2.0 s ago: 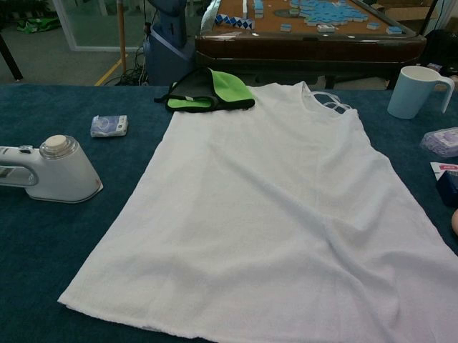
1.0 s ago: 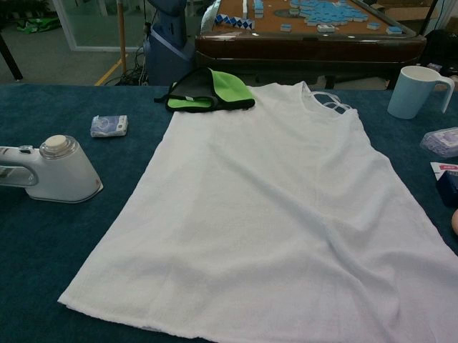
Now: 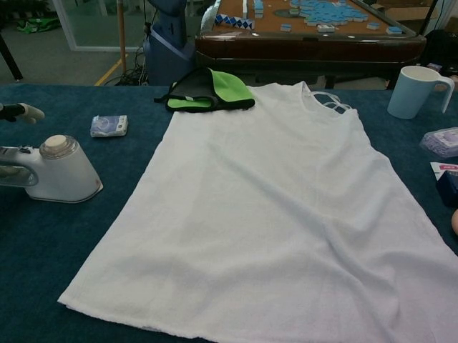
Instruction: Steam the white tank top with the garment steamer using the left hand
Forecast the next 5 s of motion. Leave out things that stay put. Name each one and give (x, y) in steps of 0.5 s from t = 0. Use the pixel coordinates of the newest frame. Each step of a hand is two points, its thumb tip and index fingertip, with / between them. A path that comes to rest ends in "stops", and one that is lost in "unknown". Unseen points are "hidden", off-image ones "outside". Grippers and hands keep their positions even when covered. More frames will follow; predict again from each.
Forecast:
white handheld garment steamer: (49, 170) (48, 169) (57, 168) (69, 166) (81, 153) (123, 159) (165, 173) (174, 183) (180, 185) (184, 187) (185, 193)
left robot hand: (17, 172)/(43, 116) (21, 167)/(35, 142) (37, 169)/(45, 145) (48, 168)/(56, 145) (58, 155)/(68, 132) (99, 157)/(113, 130) (143, 167)/(154, 141) (154, 175)/(164, 151) (161, 178)/(171, 153) (166, 179)/(176, 155) (166, 185)/(177, 161)
right robot hand: outside outside outside outside outside outside (457, 290)/(409, 216) (457, 321)/(406, 245) (457, 336)/(418, 264) (457, 342)/(436, 280) (457, 321)/(429, 245)

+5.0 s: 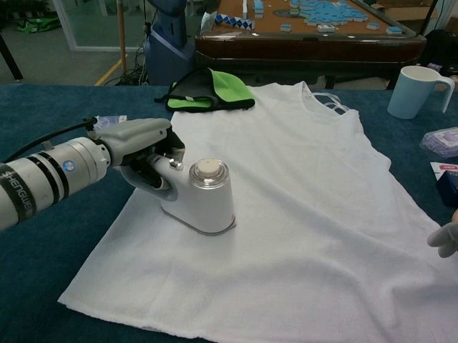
white handheld garment steamer: (185, 194) (176, 203) (183, 190) (183, 180) (182, 168) (179, 151) (181, 180) (177, 196) (169, 192) (160, 173) (165, 189)
left robot hand: (166, 186)/(177, 161) (157, 193)/(170, 169) (166, 182)/(176, 157) (167, 172)/(176, 147) (169, 160)/(176, 137) (164, 144)/(170, 124) (166, 171)/(174, 148) (160, 186)/(172, 161) (152, 182)/(164, 159) (145, 165)/(155, 142) (147, 180)/(158, 156)
right robot hand: (457, 319)/(429, 242) (457, 329)/(390, 253) (457, 330)/(394, 255) (457, 330)/(394, 255) (457, 330)/(395, 255) (457, 329)/(395, 253) (457, 331)/(394, 256) (457, 332)/(394, 257) (457, 333)/(396, 258) (457, 333)/(394, 258) (457, 334)/(392, 259)

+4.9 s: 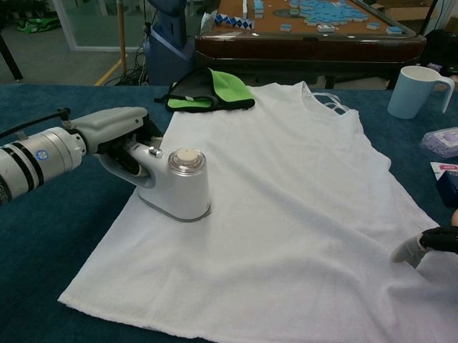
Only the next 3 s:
white handheld garment steamer: (162, 182) (178, 218) (175, 219) (139, 195) (94, 166) (56, 163) (51, 179)
left robot hand: (145, 173)/(155, 149) (158, 207)/(171, 181) (154, 208)/(169, 182) (118, 185)/(133, 161) (71, 159)/(83, 133) (31, 159)/(41, 133) (21, 174)/(51, 148)
right robot hand: (457, 334)/(392, 259) (457, 336)/(393, 261) (457, 334)/(394, 259) (457, 332)/(392, 256) (454, 316)/(388, 239) (445, 261)/(386, 169) (455, 187)/(418, 97)

